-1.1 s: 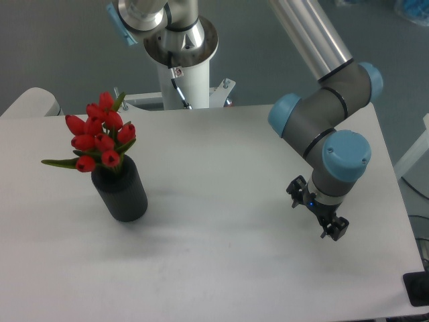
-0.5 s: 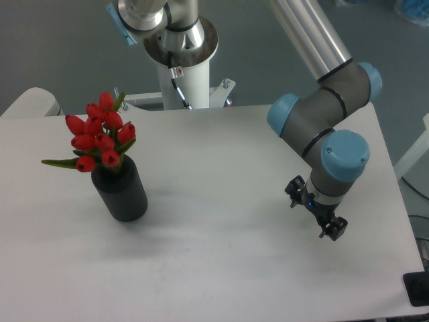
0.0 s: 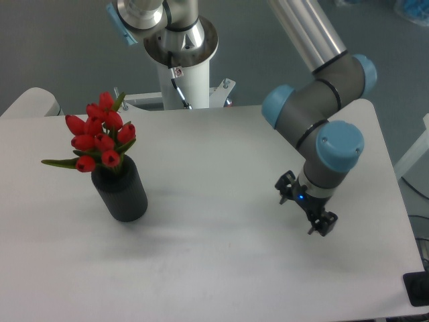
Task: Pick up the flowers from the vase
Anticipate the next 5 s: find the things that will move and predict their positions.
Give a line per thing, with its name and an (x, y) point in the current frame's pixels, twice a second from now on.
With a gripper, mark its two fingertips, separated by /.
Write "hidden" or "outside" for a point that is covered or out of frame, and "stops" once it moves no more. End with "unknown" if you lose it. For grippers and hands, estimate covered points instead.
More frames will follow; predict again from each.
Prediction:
gripper: (315, 228)/(289, 201) (277, 217)/(252, 190) (237, 196)/(213, 168) (198, 171)/(175, 143) (163, 157)/(140, 128) (140, 160)/(120, 128) (127, 165)/(109, 133) (115, 170)/(100, 137) (104, 164)/(98, 152) (99, 159)/(95, 152) (95, 157)/(91, 149)

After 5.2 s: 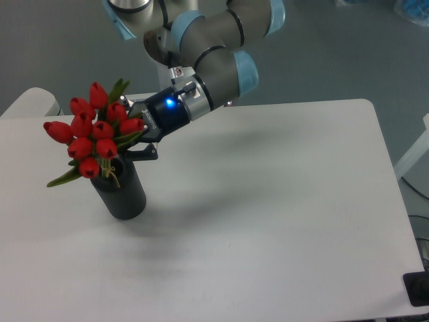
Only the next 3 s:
red tulip bouquet: (97, 135) (111, 127) (129, 118) (162, 155) (196, 192) (243, 225) (268, 235)
gripper: (96, 155)/(92, 148) (103, 148)/(98, 140) (118, 139)/(112, 131) (140, 159)/(134, 150) (186, 205)/(178, 197) (248, 223)/(242, 218) (284, 221)/(279, 217)

